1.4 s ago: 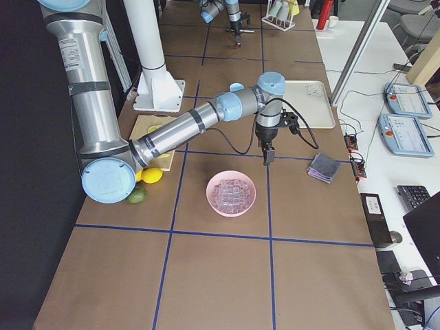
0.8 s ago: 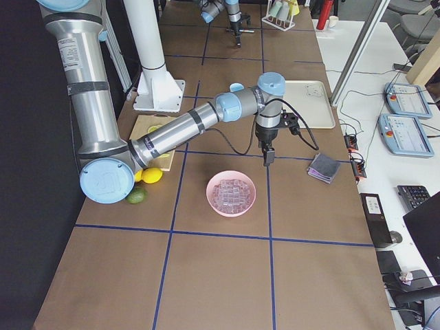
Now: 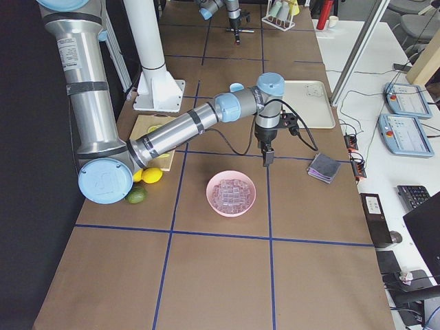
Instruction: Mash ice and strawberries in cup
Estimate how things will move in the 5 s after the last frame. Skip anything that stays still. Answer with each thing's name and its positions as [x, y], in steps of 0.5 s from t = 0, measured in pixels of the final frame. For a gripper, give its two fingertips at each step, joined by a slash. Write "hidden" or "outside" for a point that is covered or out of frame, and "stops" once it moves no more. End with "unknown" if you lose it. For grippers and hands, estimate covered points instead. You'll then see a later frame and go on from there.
red strawberry: [238, 43] [239, 55] [239, 67] [240, 80] [240, 82] [239, 84] [238, 85] [236, 85] hidden hidden hidden
robot's left gripper: [237, 42]/[237, 45] [237, 41]/[237, 44] [238, 59]/[239, 62] [241, 80]/[242, 83] [241, 84]/[242, 87] [240, 84]/[241, 86] [239, 84]/[240, 87] [237, 85]/[238, 88] [236, 82]/[238, 87] [236, 63]/[238, 72] [245, 45]/[245, 53]
robot's right gripper: [260, 149]/[266, 166] [254, 160]/[259, 178] [247, 189]/[252, 211] [247, 195]/[251, 218] [247, 194]/[251, 217] [247, 194]/[251, 217] [247, 194]/[251, 217] [247, 194]/[252, 217] [247, 194]/[252, 217] [245, 196]/[249, 220] [241, 205]/[245, 230]

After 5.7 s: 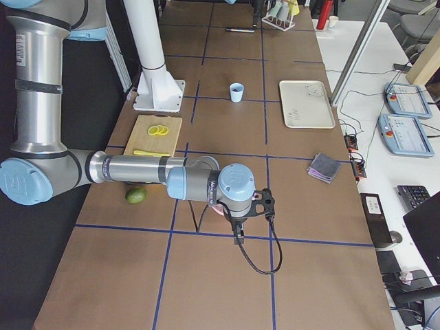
metal muddler with black tip: [240, 30] [240, 30] [240, 30] [240, 30] [240, 30] [240, 30] [240, 30] [240, 30] [240, 30] [246, 28] [253, 25]
robot's left gripper: [256, 20]/[254, 27] [252, 7]/[249, 14] [249, 11]/[247, 18] [246, 23]/[245, 28] [244, 26]/[244, 32] [244, 27]/[244, 34] [245, 28]/[244, 34] [245, 30]/[245, 34] [245, 32]/[245, 33] [251, 27]/[251, 29] [264, 24]/[262, 25]
robot's right gripper: [235, 211]/[238, 237] [236, 211]/[239, 237] [237, 211]/[240, 237] [239, 209]/[242, 235] [240, 209]/[244, 234] [240, 209]/[244, 234] [240, 209]/[244, 234] [240, 209]/[244, 234] [241, 207]/[245, 233] stops

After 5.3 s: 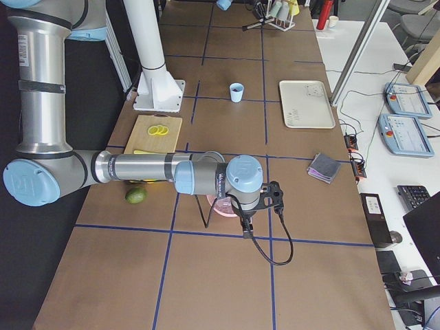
metal muddler with black tip: [258, 24] [250, 31] [242, 38] [236, 43] [237, 45] [237, 53] [237, 59] [238, 64] [242, 62] [244, 62] [245, 65]
robot's left gripper: [267, 26]/[266, 28] [266, 26]/[264, 28] [252, 32]/[251, 34] [243, 37]/[241, 39] [243, 39]/[241, 40] [243, 47]/[241, 49] [244, 53]/[242, 54] [245, 58]/[242, 59] [248, 58]/[246, 60] stops
robot's right gripper: [243, 206]/[247, 232] [240, 209]/[243, 235] stops

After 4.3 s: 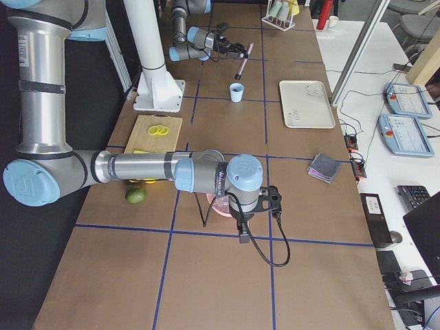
metal muddler with black tip: [244, 61] [245, 64] [245, 66] [244, 69] [243, 73] [242, 75] [241, 76] [242, 72] [242, 68] [244, 48] [247, 33]
robot's left gripper: [250, 54]/[248, 57] [251, 55]/[249, 57] [251, 59]/[250, 62] [249, 64]/[248, 66] [248, 66]/[246, 69] [247, 68]/[246, 71] [248, 69]/[246, 72] [248, 68]/[246, 70] [248, 56]/[246, 58] [250, 33]/[247, 34] [256, 25]/[254, 26]

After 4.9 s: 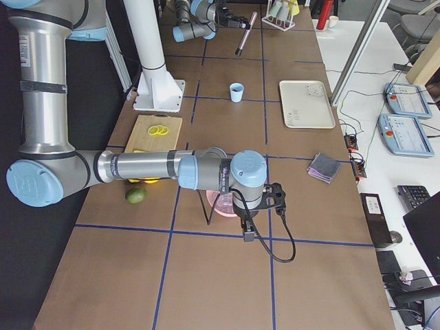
metal muddler with black tip: [246, 34] [248, 33] [250, 32] [249, 29] [245, 25] [244, 22] [243, 22] [243, 22] [241, 25] [240, 27] [240, 30]
robot's left gripper: [254, 26]/[252, 27] [260, 26]/[257, 27] [258, 29]/[256, 29] [255, 27]/[255, 27] [251, 26]/[251, 27] [249, 24]/[249, 25] [247, 24]/[247, 25] [247, 24]/[247, 26] [246, 26]/[246, 28] [245, 28]/[245, 30] [245, 24]/[244, 30]

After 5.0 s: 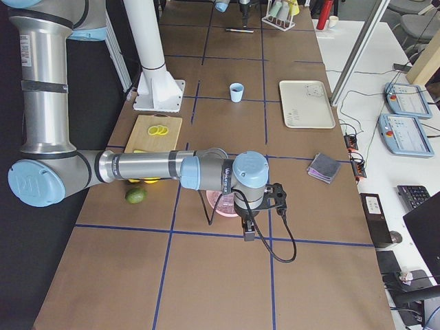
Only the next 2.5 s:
robot's left gripper: [245, 24]/[244, 30] [246, 16]/[244, 22] outside/[244, 4] outside stops

